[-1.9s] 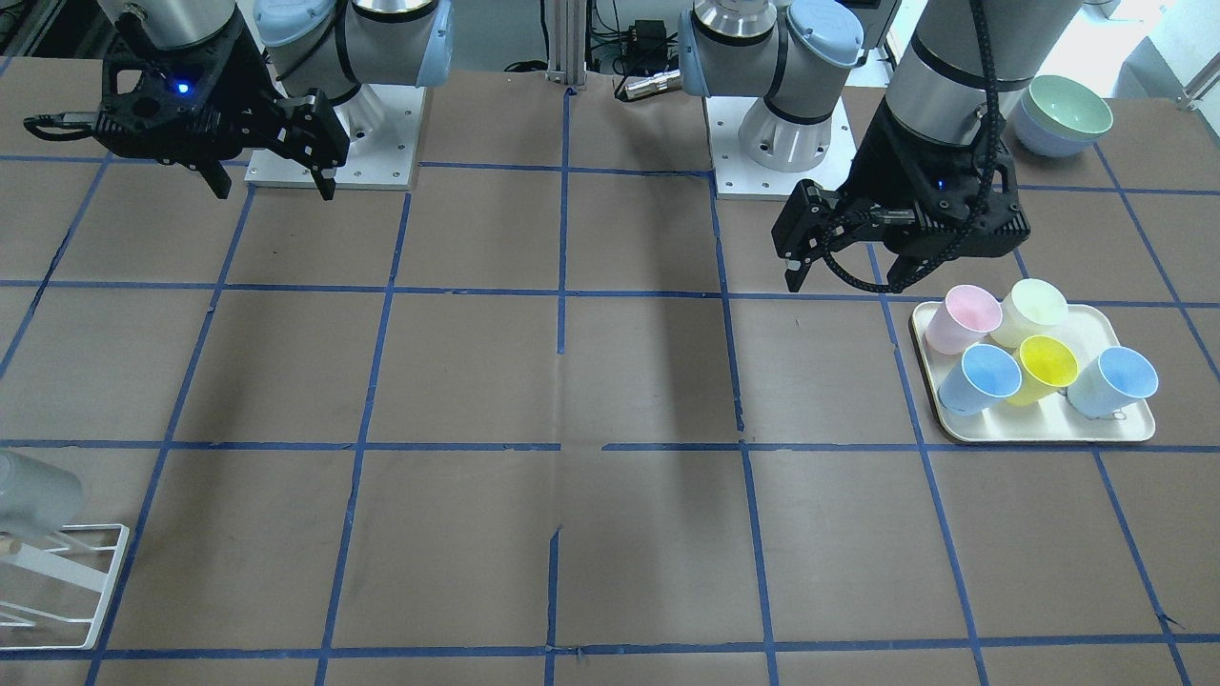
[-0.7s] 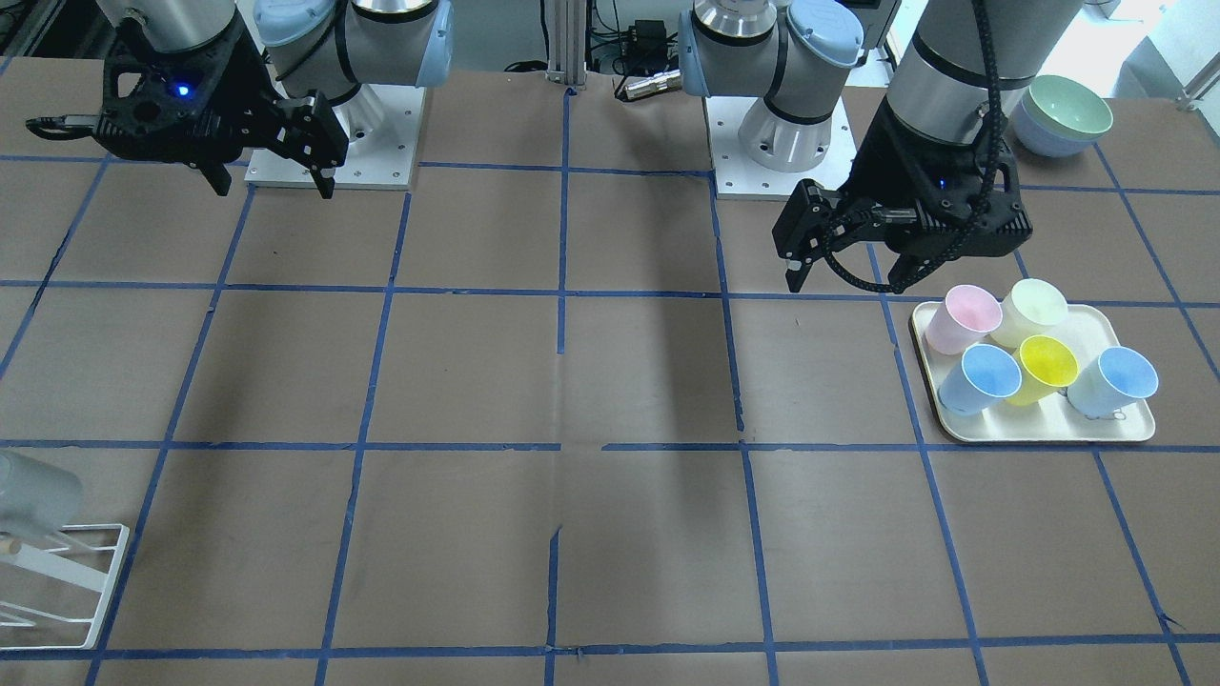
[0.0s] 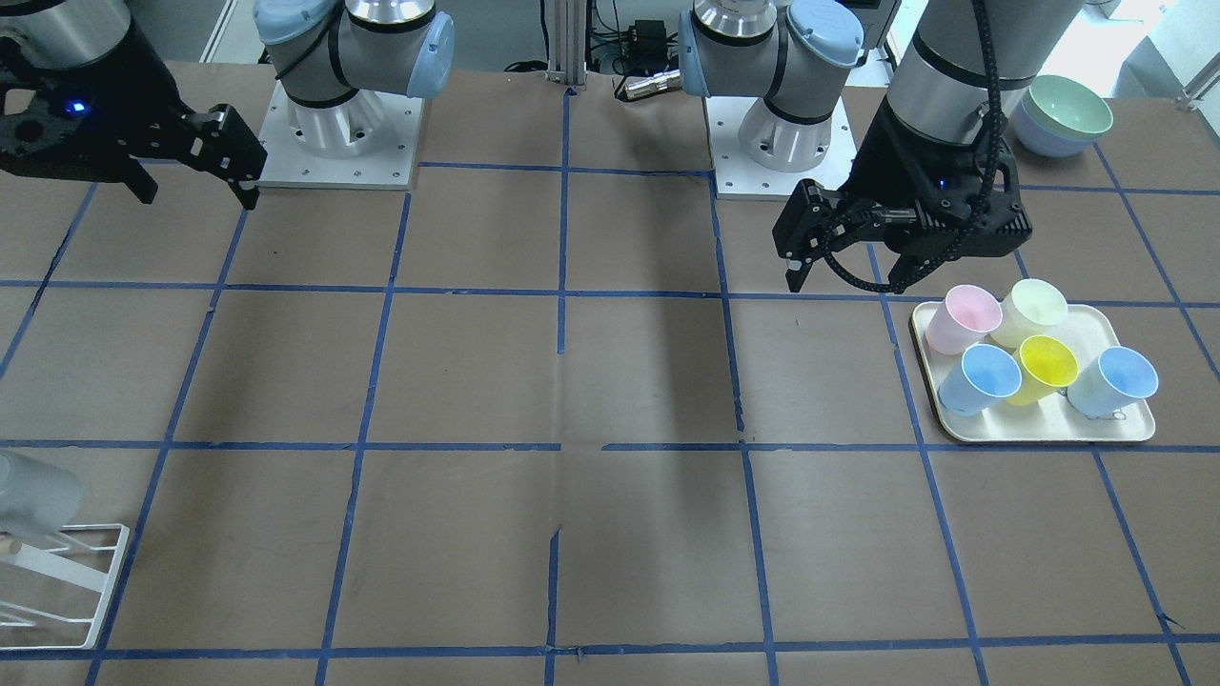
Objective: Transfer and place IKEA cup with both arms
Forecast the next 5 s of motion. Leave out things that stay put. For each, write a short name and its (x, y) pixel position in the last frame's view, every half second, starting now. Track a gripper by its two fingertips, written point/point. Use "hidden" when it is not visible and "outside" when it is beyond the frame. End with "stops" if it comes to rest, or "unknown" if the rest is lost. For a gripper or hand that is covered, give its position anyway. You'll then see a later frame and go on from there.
robot's right gripper: (215, 228)/(120, 223) (105, 312)/(1, 316) (55, 392)/outside (52, 441)/outside (50, 456)/outside (53, 466)/outside (54, 484)/outside (56, 487)/outside (52, 486)/outside stops

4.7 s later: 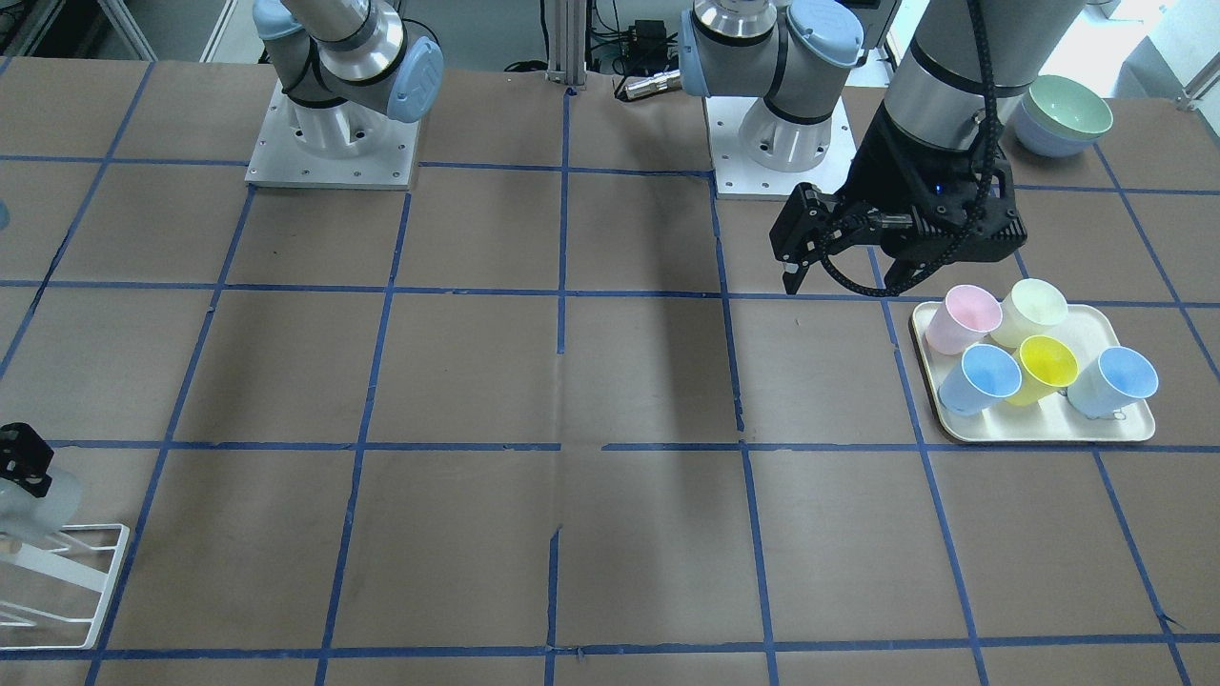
pale grey plastic cup: (30, 495) (21, 486) (12, 477) (2, 467) (26, 428) (51, 387) (285, 337) (428, 290) (488, 248) (517, 239) (545, 230)
robot's left gripper: (885, 290)/(793, 289) (885, 290)/(793, 289) (886, 291)/(794, 289) (897, 297)/(808, 295) (886, 304)/(819, 293) (798, 313)/(761, 287) (719, 292)/(698, 245) (687, 275)/(675, 215) (644, 242)/(638, 169) (608, 231)/(604, 148) (598, 250)/(593, 169)
robot's right gripper: (50, 486)/outside (45, 484)/outside (12, 474)/outside outside outside (129, 352)/(54, 367) (374, 302)/(322, 341) (474, 229)/(446, 284) (475, 221)/(476, 273) (495, 226)/(500, 271) (532, 210)/(533, 256)

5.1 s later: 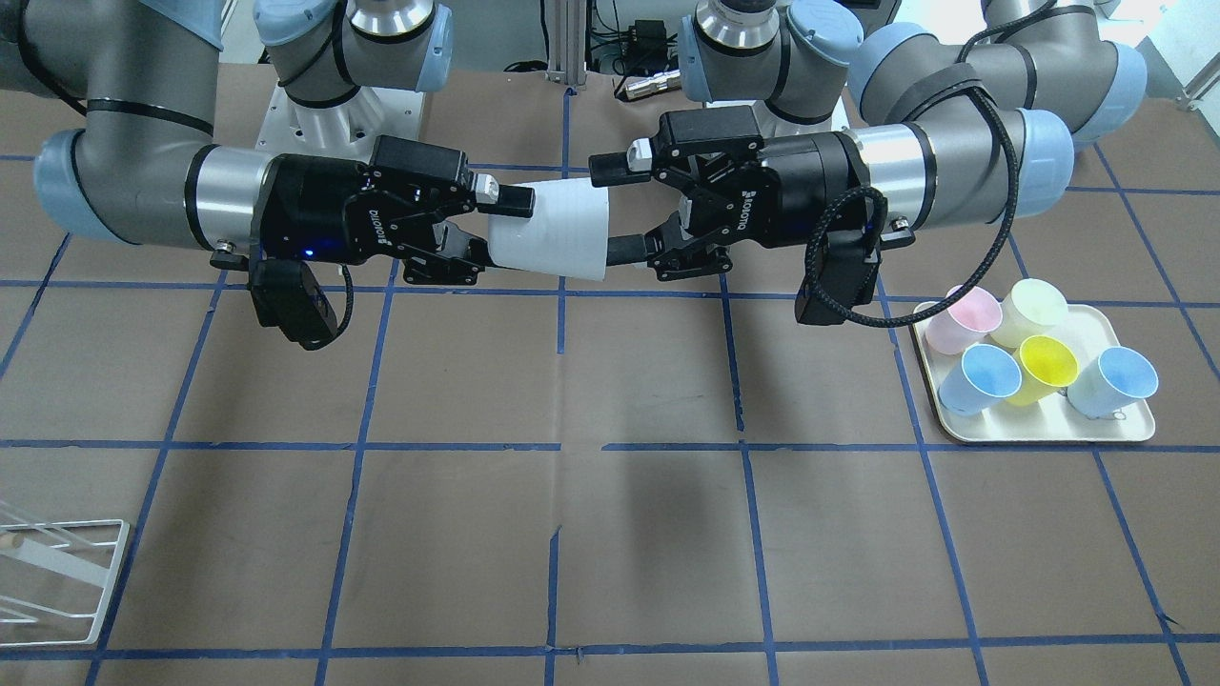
pale grey plastic cup: (551, 229) (557, 231) (562, 234) (568, 236) (658, 274) (751, 313) (844, 352) (1000, 318) (1116, 292) (1114, 300) (1112, 309)
robot's left gripper: (594, 251)/(588, 173) (575, 234)/(569, 189) (569, 214)/(568, 207) (569, 211)/(569, 207) (576, 227)/(575, 223) (660, 333)/(658, 332) (834, 343)/(830, 343) (1019, 297)/(1016, 296) (1117, 268)/(1114, 266) (1122, 271)/(1120, 270) (1093, 292)/(1091, 291)
robot's right gripper: (538, 207)/(538, 254) (557, 207)/(555, 253) (557, 207)/(555, 253) (529, 209)/(532, 263) (416, 260)/(430, 305) (402, 263)/(380, 293) (378, 270)/(322, 274) (321, 219)/(239, 207) (328, 222)/(244, 209) (348, 223)/(262, 211) (351, 223)/(265, 212)

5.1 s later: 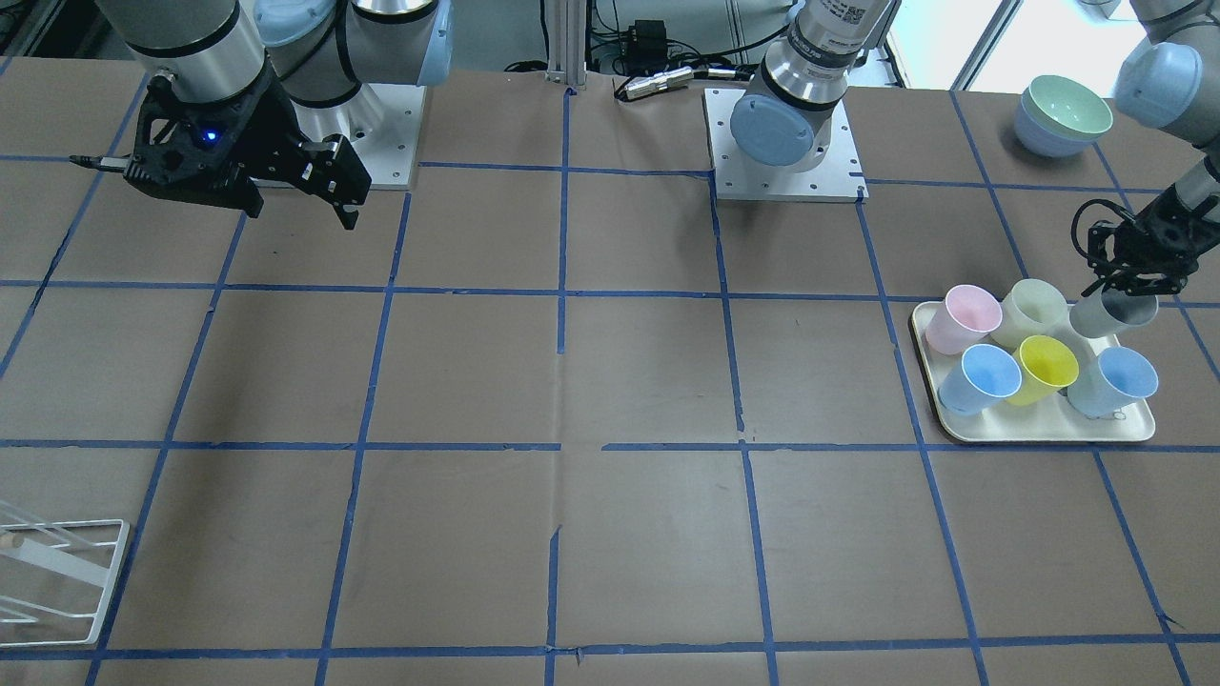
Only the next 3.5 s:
robot's left gripper: (1089, 296)/(1087, 294) (1084, 309)/(1082, 307) (1113, 316)/(1076, 290) (1142, 290)/(1091, 259) (1127, 280)/(1060, 250) (1014, 269)/(938, 248) (886, 242)/(803, 236) (821, 235)/(734, 231)

